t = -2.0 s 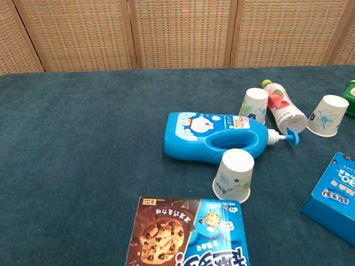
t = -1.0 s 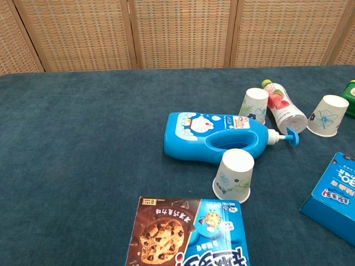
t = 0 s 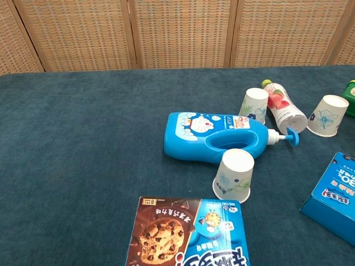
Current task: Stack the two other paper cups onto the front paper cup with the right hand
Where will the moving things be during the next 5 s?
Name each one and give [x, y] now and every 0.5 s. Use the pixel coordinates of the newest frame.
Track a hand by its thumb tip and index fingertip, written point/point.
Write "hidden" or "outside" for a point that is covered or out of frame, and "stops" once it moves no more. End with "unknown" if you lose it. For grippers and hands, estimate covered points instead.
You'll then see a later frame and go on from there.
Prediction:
white paper cup with blue flower print: [327, 116] [327, 116] [327, 116] [327, 116] [327, 116] [326, 114] [330, 95] [331, 74] [321, 98] [290, 131] [269, 138]
right robot hand: outside [354, 100]/[353, 73] [354, 105]/[343, 79] [354, 113]/[335, 87] [343, 117]/[332, 94] [334, 115]/[328, 94] [340, 96]/[334, 73] [347, 76]/[338, 48] [342, 102]/[326, 68] [311, 137]/[292, 101] [287, 145]/[269, 109]

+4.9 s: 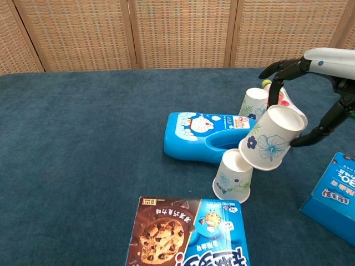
white paper cup with blue flower print: [271, 138] [258, 140] [254, 144] [250, 156] [243, 160] [234, 172] stops
right robot hand: [290, 144]/[272, 109] [276, 146]/[260, 112] [273, 150]/[258, 116] [273, 163]/[253, 126] [274, 154]/[248, 113] [280, 125]/[259, 88] [277, 107]/[260, 76] [274, 94]/[262, 67] [267, 97]/[258, 74] [264, 105]/[256, 84] [260, 111]/[254, 91]

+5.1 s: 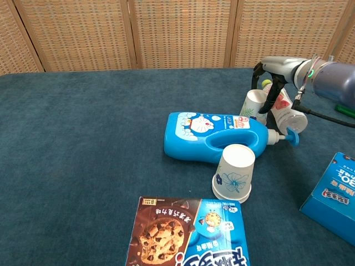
white paper cup with green fern print: [254, 109] [250, 96] [256, 73] [280, 80] [276, 115] [258, 126] [254, 136] [249, 145] [243, 151] [235, 168] [235, 169]
right robot hand: [259, 112]/[254, 92] [255, 99]/[250, 77] [264, 76]/[257, 49] [292, 85]/[281, 49] [288, 121]/[276, 86] [272, 133]/[258, 95] [268, 144]/[255, 108] [263, 152]/[249, 115] [258, 155]/[242, 114] [270, 151]/[241, 94] [318, 130]/[288, 67]

